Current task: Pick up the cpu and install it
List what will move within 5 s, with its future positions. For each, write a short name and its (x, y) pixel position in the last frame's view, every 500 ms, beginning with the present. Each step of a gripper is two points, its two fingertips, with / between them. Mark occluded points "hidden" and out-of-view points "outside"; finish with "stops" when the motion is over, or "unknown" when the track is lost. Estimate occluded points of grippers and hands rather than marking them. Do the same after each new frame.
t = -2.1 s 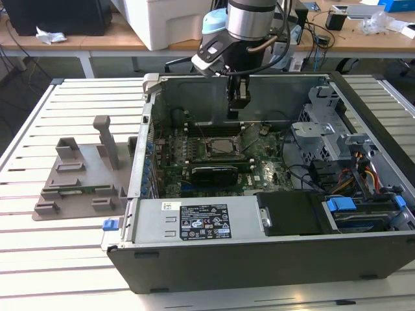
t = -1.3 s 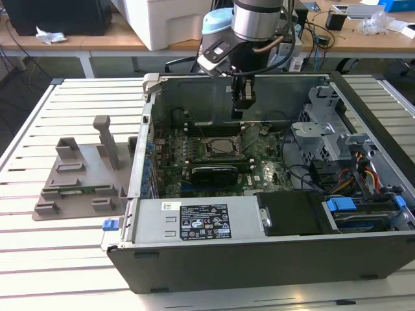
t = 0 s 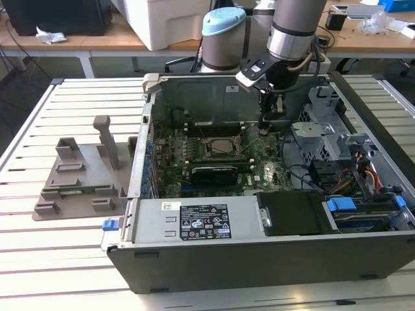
metal CPU socket load plate: (247, 138) (244, 138) (241, 137) (238, 137) (234, 138) (229, 140) (225, 143) (223, 144) stops
gripper: (262, 128)/(262, 128) (254, 129)/(253, 129) (249, 130)/(248, 129) (243, 130)/(243, 130) (234, 133)/(233, 133) (223, 137)/(223, 137) (212, 141)/(212, 141) (209, 143)/(209, 143) (209, 144)/(209, 144) (210, 141)/(210, 141) (222, 140)/(222, 139)

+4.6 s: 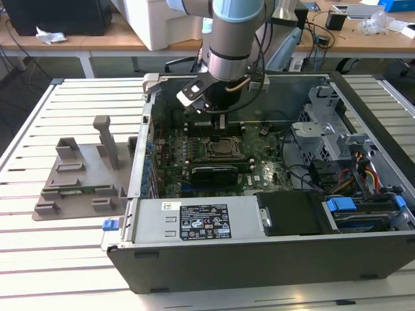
gripper: (213, 140)/(213, 140) (224, 140)/(224, 139) (226, 140)/(226, 140) (227, 125)/(227, 125) (227, 125)/(227, 124) (227, 125)/(227, 124) (227, 126)/(227, 125) (228, 127)/(228, 127) stops

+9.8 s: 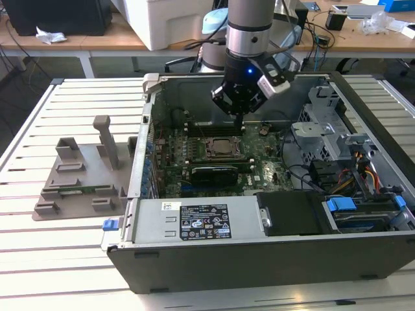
gripper: (237, 126)/(237, 126) (235, 126)/(235, 126) (234, 124)/(234, 124) (235, 119)/(234, 119) (224, 119)/(223, 119) (209, 118)/(208, 118) (197, 118)/(197, 118) (191, 117)/(191, 117) (189, 117)/(189, 117) (193, 119)/(193, 119) (208, 121)/(208, 121)

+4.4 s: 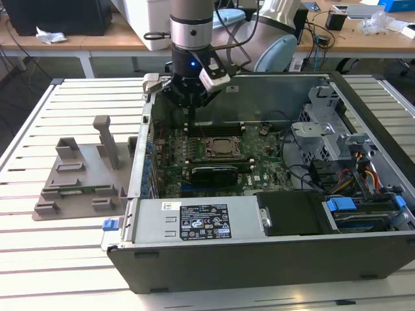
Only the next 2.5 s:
thin metal socket lever: (200, 129) (206, 130) (211, 131) (216, 132) (220, 133) (221, 136)
gripper: (191, 119)/(191, 119) (205, 120)/(205, 120) (217, 127)/(217, 127) (216, 130)/(216, 130) (218, 132)/(218, 132) (225, 134)/(225, 134)

